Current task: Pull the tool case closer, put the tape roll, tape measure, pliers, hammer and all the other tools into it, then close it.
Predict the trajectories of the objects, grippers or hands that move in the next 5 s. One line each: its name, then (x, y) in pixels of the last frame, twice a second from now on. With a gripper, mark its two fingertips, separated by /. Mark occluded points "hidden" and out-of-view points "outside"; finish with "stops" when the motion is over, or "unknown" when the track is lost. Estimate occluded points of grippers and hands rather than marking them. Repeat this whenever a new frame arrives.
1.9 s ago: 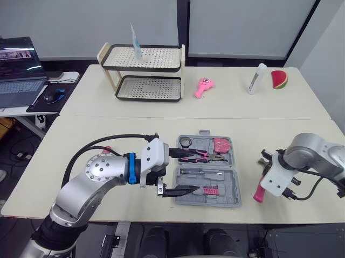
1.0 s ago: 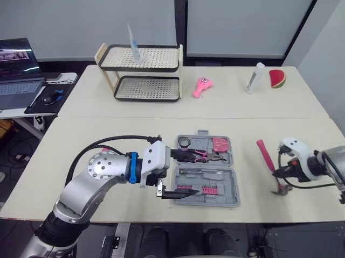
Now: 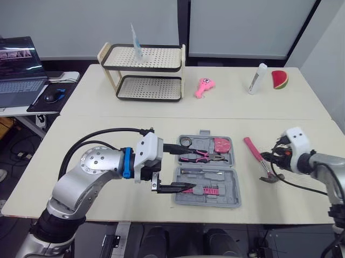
pink-handled hammer: (261, 161) (261, 161) (261, 161) (262, 160) (262, 157) (243, 167) (219, 177) (207, 178) (205, 181) stops
left gripper: (191, 152)/(196, 185) (191, 153)/(194, 186) (191, 153)/(194, 187) (186, 153)/(190, 186) (175, 152)/(178, 184) (154, 164)/(155, 195) (153, 168)/(152, 201) (155, 169)/(154, 201) (157, 168)/(156, 201) (159, 167)/(158, 199) (159, 166)/(159, 198)
right gripper: (262, 153)/(260, 155) (256, 169)/(258, 178) (258, 168)/(260, 178) (262, 165)/(265, 172) (264, 161)/(266, 168) (249, 166)/(248, 171) (226, 174)/(226, 180) (214, 175)/(214, 180) (211, 177)/(211, 182) (210, 177)/(210, 183) (209, 174)/(208, 182)

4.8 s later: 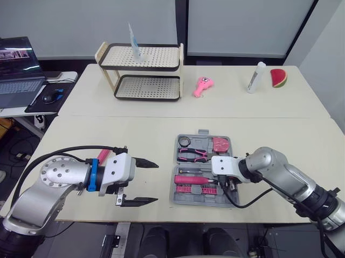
left gripper: (159, 167)/(158, 199) (160, 165)/(160, 197) (160, 165)/(160, 197) (154, 160)/(156, 191) (117, 163)/(129, 184) (50, 184)/(73, 189) (36, 196)/(60, 197) (39, 194)/(63, 195) (58, 182)/(78, 183) (81, 169)/(96, 170) (100, 163)/(106, 165)
right gripper: (209, 177)/(208, 183) (209, 171)/(208, 181) (210, 178)/(209, 182) (210, 174)/(209, 177) (227, 169)/(226, 172) (272, 175)/(269, 180) (286, 171)/(276, 186) (252, 154)/(250, 182) (232, 151)/(233, 181) (218, 151)/(219, 182) (211, 152)/(211, 183)

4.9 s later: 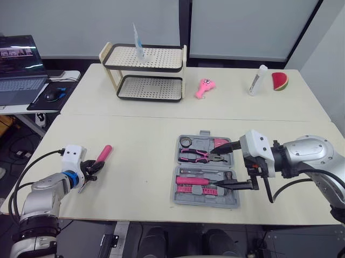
pink-handled screwdriver: (96, 168) (114, 177) (148, 174) (148, 176) (148, 177) (148, 177) (148, 177) (148, 177) (146, 178) (149, 177) (140, 178)
left gripper: (97, 161)/(105, 162) (115, 170)/(120, 172) (147, 167)/(154, 167) (145, 169)/(158, 169) (138, 167)/(157, 167) (130, 151)/(148, 162) (140, 140)/(139, 165) (149, 154)/(130, 167) (155, 171)/(136, 171) (157, 169)/(144, 169) (146, 171)/(136, 170)
right gripper: (210, 152)/(211, 183) (213, 151)/(214, 182) (214, 150)/(216, 181) (215, 150)/(217, 180) (217, 147)/(219, 178) (217, 146)/(217, 177) (212, 150)/(212, 181) (211, 153)/(210, 184) (210, 158)/(210, 189) (211, 163)/(211, 195) (210, 162)/(210, 195)

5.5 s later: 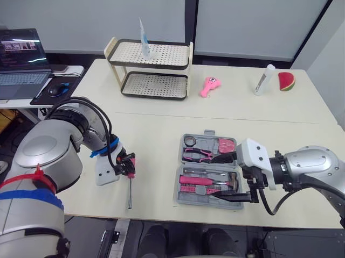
pink-handled screwdriver: (131, 179) (132, 174) (132, 169) (133, 164) (132, 167) (136, 165) (137, 165) (137, 165) (137, 165) (136, 166) (142, 164)
black tape roll: (190, 142) (188, 142) (185, 141) (183, 141) (185, 141) stops
pink tape measure: (226, 146) (224, 145) (222, 145) (219, 144) (221, 145) stops
left gripper: (135, 173)/(128, 172) (134, 169)/(129, 171) (133, 166)/(131, 169) (133, 162)/(132, 168) (129, 165)/(134, 169) (134, 162)/(140, 165) (124, 161)/(138, 168) (124, 159)/(141, 168) (129, 158)/(147, 167) (134, 159)/(146, 164) (144, 159)/(149, 162)
right gripper: (209, 162)/(210, 194) (206, 160)/(207, 192) (203, 159)/(204, 190) (200, 157)/(201, 189) (195, 154)/(192, 184) (192, 155)/(189, 184) (197, 154)/(193, 183) (195, 151)/(191, 181) (193, 150)/(189, 180) (193, 150)/(190, 180) (202, 152)/(199, 182)

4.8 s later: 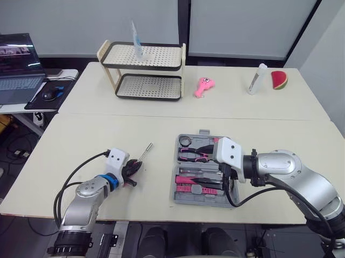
pink-handled screwdriver: (135, 166) (153, 161) (203, 190) (209, 196) (213, 198) (210, 199) (208, 199) stops
left gripper: (137, 160)/(142, 162) (156, 157)/(159, 163) (202, 189)/(203, 195) (211, 195)/(213, 200) (216, 197)/(218, 202) (214, 197)/(216, 203) (213, 195)/(215, 205) (206, 189)/(209, 206) (198, 193)/(199, 200) (200, 193)/(200, 195) (188, 178)/(188, 180)
right gripper: (194, 150)/(190, 180) (213, 155)/(212, 186) (243, 169)/(244, 199) (246, 173)/(247, 204) (245, 174)/(246, 205) (245, 174)/(246, 205) (245, 174)/(245, 205) (244, 175)/(245, 206) (243, 175)/(244, 206) (243, 175)/(243, 203) (243, 171)/(243, 187)

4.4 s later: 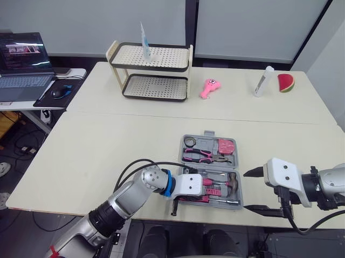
pink-handled hammer: (208, 182) (208, 182) (208, 182) (207, 182) (207, 185) (206, 189) (206, 194) (206, 201) (207, 205) (208, 204) (208, 197)
pink-handled screwdriver: (207, 199) (207, 199) (206, 199) (205, 199) (204, 202) (203, 207) (203, 213) (203, 221) (205, 226) (205, 225) (205, 217)
grey tool case: (210, 171) (209, 171) (208, 171) (207, 171) (206, 174) (206, 178) (206, 183) (206, 189) (207, 192) (208, 191) (208, 185)
black tape roll: (190, 142) (189, 142) (189, 142) (187, 142) (186, 144) (186, 147) (185, 150) (185, 155) (184, 159) (185, 158) (186, 153)
pink tape measure: (226, 146) (225, 146) (225, 146) (224, 146) (223, 148) (223, 151) (223, 155) (224, 160) (224, 162) (224, 162) (224, 157)
pink and black pliers: (205, 156) (205, 156) (204, 156) (203, 156) (202, 158) (202, 162) (201, 166) (201, 172) (201, 175) (202, 174) (203, 169)
pink bit holder: (200, 190) (200, 190) (200, 190) (199, 190) (198, 193) (197, 198) (197, 203) (197, 211) (198, 216) (199, 214) (199, 207)
clear tester screwdriver: (204, 173) (204, 173) (204, 173) (202, 172) (201, 175) (201, 179) (201, 184) (201, 190) (201, 194) (202, 193) (202, 187)
left gripper: (202, 196)/(202, 198) (190, 181)/(191, 183) (178, 167)/(179, 169) (179, 163)/(180, 164) (180, 165)/(181, 166) (179, 169)/(181, 171) (179, 173)/(180, 175) (178, 179)/(180, 181) (179, 184)/(180, 185) (179, 182)/(180, 184) (180, 176)/(181, 178)
right gripper: (243, 175)/(243, 206) (243, 172)/(243, 191) (243, 169)/(242, 175) (238, 169)/(238, 171) (236, 171)/(236, 174) (235, 175)/(235, 177) (234, 178)/(234, 180) (234, 184)/(234, 186) (234, 187)/(234, 189) (234, 186)/(234, 187) (234, 180)/(234, 182)

